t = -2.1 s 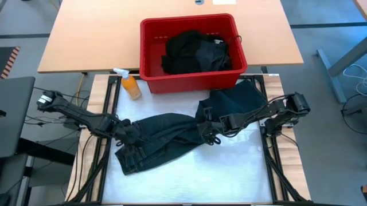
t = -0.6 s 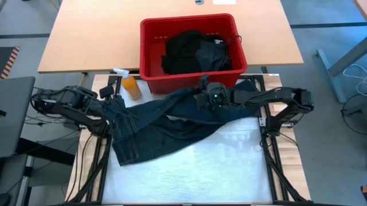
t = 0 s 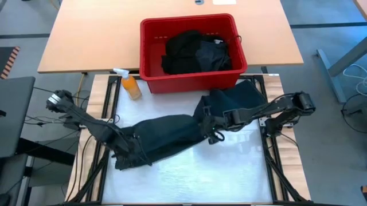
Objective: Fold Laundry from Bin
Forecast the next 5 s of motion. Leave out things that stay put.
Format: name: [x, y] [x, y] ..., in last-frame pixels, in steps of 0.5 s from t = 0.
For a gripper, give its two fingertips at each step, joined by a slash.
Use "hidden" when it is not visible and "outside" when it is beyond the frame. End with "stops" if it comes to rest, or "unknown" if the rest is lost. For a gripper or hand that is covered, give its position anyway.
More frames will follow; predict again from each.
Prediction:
dark blue jeans: [188, 125] [187, 129] [185, 130] [183, 131] [182, 132] [178, 133] [173, 133] [174, 132] [177, 135] [179, 138] [179, 138]
left gripper: [136, 157]/[134, 158] [129, 167]/[127, 168] [125, 161]/[120, 165] [124, 152]/[117, 159] [124, 150]/[116, 159] [121, 155]/[114, 163] [118, 165]/[112, 172] [122, 174]/[115, 181] [127, 183]/[120, 188] [132, 191]/[125, 195] [134, 189]/[127, 193]
right gripper: [201, 128]/[201, 130] [203, 135]/[203, 138] [201, 131]/[202, 137] [197, 121]/[199, 129] [194, 124]/[196, 132] [188, 126]/[189, 133] [182, 116]/[183, 119] [185, 115]/[185, 119] [191, 122]/[192, 126] [198, 129]/[200, 133] [202, 120]/[205, 130]

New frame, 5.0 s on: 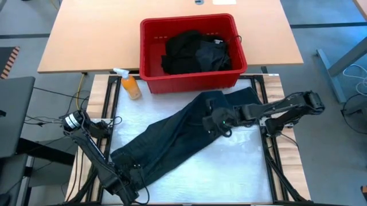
left gripper: [134, 189]/[127, 193] [134, 189]/[127, 193] [132, 191]/[128, 193] [132, 185]/[128, 187] [131, 181]/[128, 183] [131, 187]/[128, 189] [131, 192]/[128, 194] [135, 194]/[131, 196] [141, 194]/[136, 197] stops
right gripper: [202, 120]/[205, 130] [197, 106]/[201, 116] [195, 105]/[197, 110] [196, 99]/[198, 103] [199, 100]/[200, 102] [210, 128]/[212, 131] [219, 143]/[221, 148] [219, 139]/[220, 149] [213, 141]/[211, 152] [207, 146]/[207, 151] [206, 149]/[208, 153]

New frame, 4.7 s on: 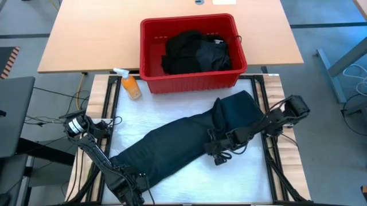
dark blue jeans: [180, 144] [181, 145] [181, 146] [176, 148] [173, 151] [173, 151] [172, 151] [166, 154] [161, 157] stops
left gripper: [139, 194]/[135, 197] [140, 193]/[136, 196] [139, 196]/[134, 199] [135, 191]/[128, 195] [133, 185]/[123, 190] [141, 173]/[131, 179] [160, 169]/[152, 174] [155, 174]/[149, 178] [149, 179]/[145, 181] [146, 181]/[143, 183] [145, 182]/[142, 184]
right gripper: [205, 148]/[206, 151] [208, 150]/[209, 154] [209, 152]/[210, 156] [213, 141]/[215, 148] [215, 132]/[216, 143] [211, 129]/[214, 139] [228, 116]/[230, 125] [227, 118]/[228, 126] [225, 121]/[226, 127] [221, 122]/[224, 129] [222, 110]/[226, 115]

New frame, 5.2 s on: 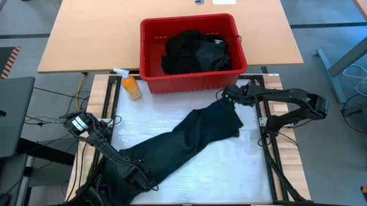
right gripper: [224, 102]/[229, 105] [225, 101]/[231, 106] [224, 103]/[228, 106] [228, 95]/[230, 98] [237, 97]/[237, 99] [236, 118]/[236, 121] [234, 130]/[235, 132] [239, 133]/[241, 141] [233, 121]/[235, 132] [220, 124]/[224, 133] [220, 133]/[223, 139]

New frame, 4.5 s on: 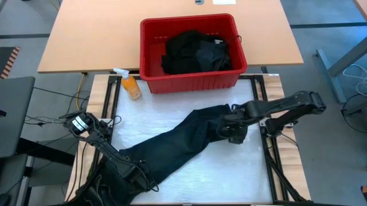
left gripper: [144, 183]/[142, 185] [144, 184]/[141, 186] [143, 185]/[140, 186] [143, 185]/[140, 187] [141, 186]/[138, 188] [140, 186]/[137, 188] stops
right gripper: [220, 124]/[224, 133] [220, 133]/[223, 139] [219, 141]/[222, 146] [220, 145]/[222, 148] [226, 133]/[228, 138] [231, 120]/[233, 127] [228, 113]/[233, 118] [224, 110]/[227, 113] [226, 102]/[229, 105] [229, 99]/[235, 103] [229, 103]/[235, 108]

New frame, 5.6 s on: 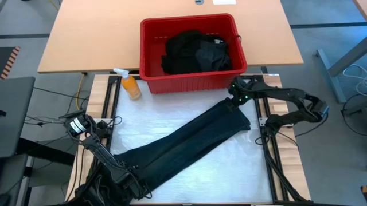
right gripper: [231, 104]/[233, 106] [231, 102]/[233, 104] [227, 101]/[232, 105] [230, 106]/[235, 114] [224, 113]/[227, 122] [218, 119]/[220, 124] [221, 124]/[222, 128] [222, 123]/[224, 129] [226, 114]/[229, 123] [236, 100]/[242, 107] [234, 109]/[240, 114]

